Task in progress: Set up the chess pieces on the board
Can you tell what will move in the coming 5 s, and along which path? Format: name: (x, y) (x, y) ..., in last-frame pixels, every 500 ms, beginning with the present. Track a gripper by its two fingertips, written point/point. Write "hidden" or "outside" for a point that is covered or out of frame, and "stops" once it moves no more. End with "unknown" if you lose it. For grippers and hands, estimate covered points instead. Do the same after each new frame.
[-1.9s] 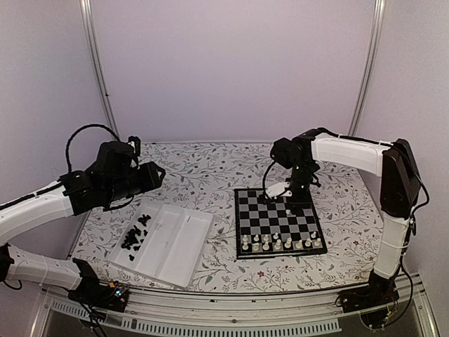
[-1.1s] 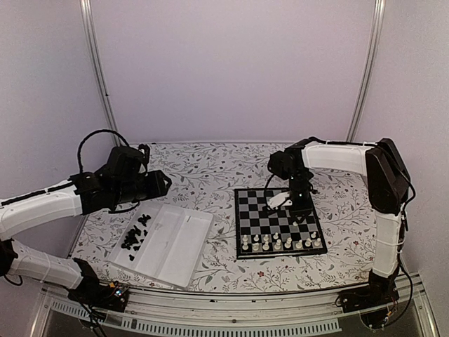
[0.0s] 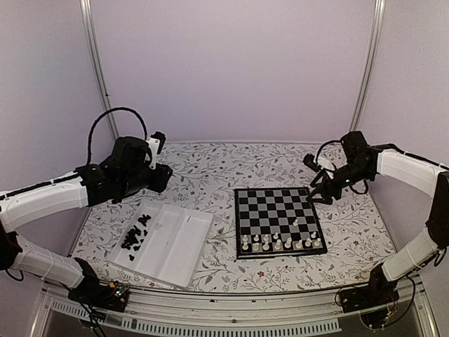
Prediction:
white pawn: (295, 223) (295, 223) (295, 223) (295, 223) (295, 223) (295, 223) (298, 224) (303, 230) (304, 235) stops
robot's left gripper: (159, 168)/(171, 172) (160, 172)/(172, 177) (162, 175)/(174, 180) (163, 176)/(175, 181) (164, 178)/(176, 182) (166, 179)/(178, 184) (167, 180)/(178, 185) (167, 182)/(179, 186) (167, 183)/(179, 188) (167, 184)/(179, 188) (156, 226)/(166, 229)
robot's right gripper: (307, 199)/(311, 185) (298, 213)/(301, 204) (295, 223)/(297, 216) (297, 225)/(298, 222) (297, 226)/(299, 219) (296, 225)/(297, 221) (299, 222)/(300, 221) (307, 233)/(307, 232) (306, 235)/(307, 232) (303, 226)/(305, 219) (298, 171)/(308, 151)

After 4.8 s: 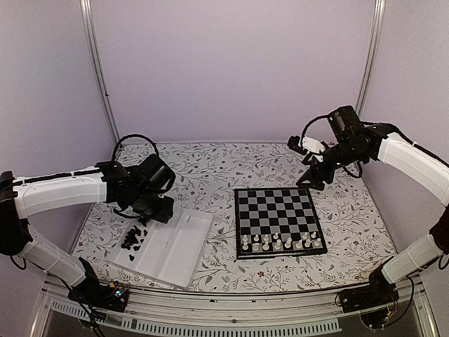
white pawn: (166, 244) (166, 244) (166, 244) (166, 244) (164, 245) hidden hidden (196, 191) stops
robot's left gripper: (161, 212)/(172, 215) (155, 240)/(165, 244) (164, 240)/(171, 242) (164, 237)/(171, 238) (161, 242)/(167, 243) (156, 247)/(159, 248) (167, 215)/(170, 214) (189, 195)/(191, 194) (192, 193)/(194, 191) (192, 190)/(193, 188) (191, 191)/(194, 187)
robot's right gripper: (297, 185)/(304, 164) (296, 181)/(302, 168) (299, 196)/(303, 185) (298, 198)/(301, 189) (295, 201)/(299, 191) (290, 204)/(292, 194) (258, 191)/(261, 179) (207, 193)/(212, 182) (194, 195)/(199, 186) (192, 196)/(197, 188) (194, 194)/(195, 193)

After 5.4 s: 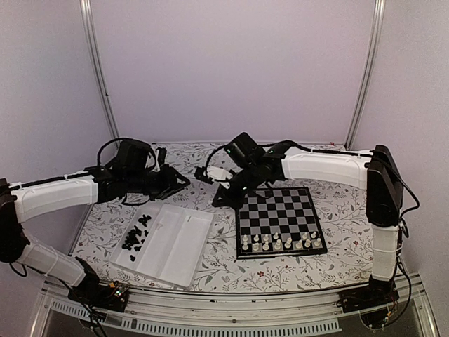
white pawn: (213, 205) (264, 208) (288, 219) (294, 228) (296, 234) stops
white pawn: (158, 227) (158, 227) (158, 227) (158, 227) (158, 227) (158, 227) hidden hidden hidden hidden (176, 236)
white plastic tray: (163, 243) (163, 243) (163, 243) (163, 243) (163, 243) (163, 243) (163, 243) (163, 243) (167, 243) (176, 244) (180, 244)
robot's left gripper: (183, 187)/(189, 182) (172, 188)/(179, 185) (171, 191)/(178, 188) (171, 193)/(178, 190) (171, 193)/(178, 190) (171, 193)/(178, 191) (171, 196)/(178, 193) (157, 217)/(163, 215) (159, 241)/(166, 242) (184, 230)/(190, 231) (176, 226)/(183, 229)
robot's right gripper: (215, 204)/(216, 202) (271, 204)/(271, 203) (296, 220)/(295, 219) (299, 226)/(299, 225) (302, 232)/(301, 231) (302, 235)/(301, 232) (302, 239)/(300, 230) (293, 214)/(291, 202) (280, 207)/(280, 195) (278, 210)/(278, 199) (276, 212)/(276, 200)

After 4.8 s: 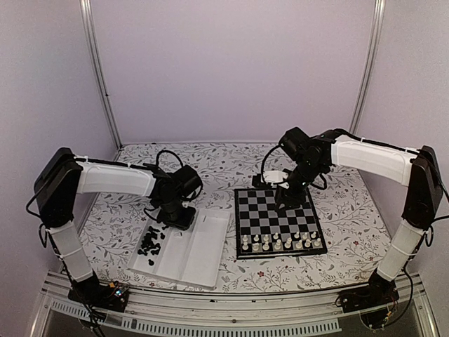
white pawn: (178, 234) (173, 240) (168, 246) (167, 247) hidden hidden hidden hidden hidden hidden hidden
robot's left gripper: (181, 226)/(187, 228) (173, 233)/(181, 236) (165, 243)/(174, 246) (160, 247)/(169, 249) (158, 249)/(166, 251) (159, 249)/(166, 251) (159, 250)/(167, 251) (162, 248)/(166, 249) (169, 240)/(173, 242) (198, 231)/(201, 234) (209, 232)/(213, 235)
robot's right gripper: (277, 211)/(277, 200) (275, 215)/(276, 204) (275, 217)/(275, 206) (275, 220)/(275, 209) (274, 220)/(274, 210) (274, 223)/(274, 213) (274, 225)/(274, 215) (272, 226)/(272, 216) (255, 208)/(256, 199) (227, 207)/(227, 204) (215, 223)/(215, 223)

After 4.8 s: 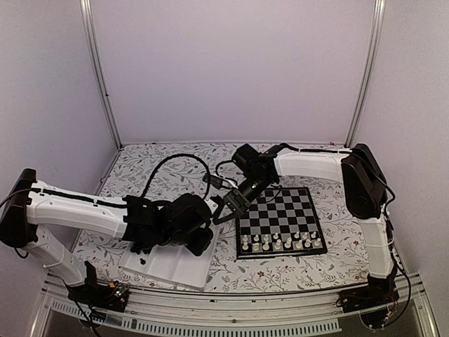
white pawn: hidden hidden hidden (222, 221) (256, 207) (285, 206) (292, 213) (290, 220) (288, 233) (287, 237) (287, 237)
robot's left gripper: (207, 233)/(211, 236) (210, 230)/(214, 233) (211, 228)/(215, 232) (207, 223)/(216, 231) (196, 170)/(216, 186) (201, 133)/(223, 144) (194, 138)/(218, 148) (193, 137)/(217, 147) (195, 139)/(218, 149) (195, 140)/(218, 151) (196, 140)/(221, 152)
robot's right gripper: (216, 222)/(216, 221) (215, 224)/(215, 224) (215, 225)/(214, 226) (218, 224)/(218, 224) (262, 193)/(262, 192) (289, 203)/(289, 201) (292, 212)/(293, 210) (291, 219)/(291, 217) (289, 233)/(289, 230) (288, 239)/(288, 234) (286, 218)/(286, 210)

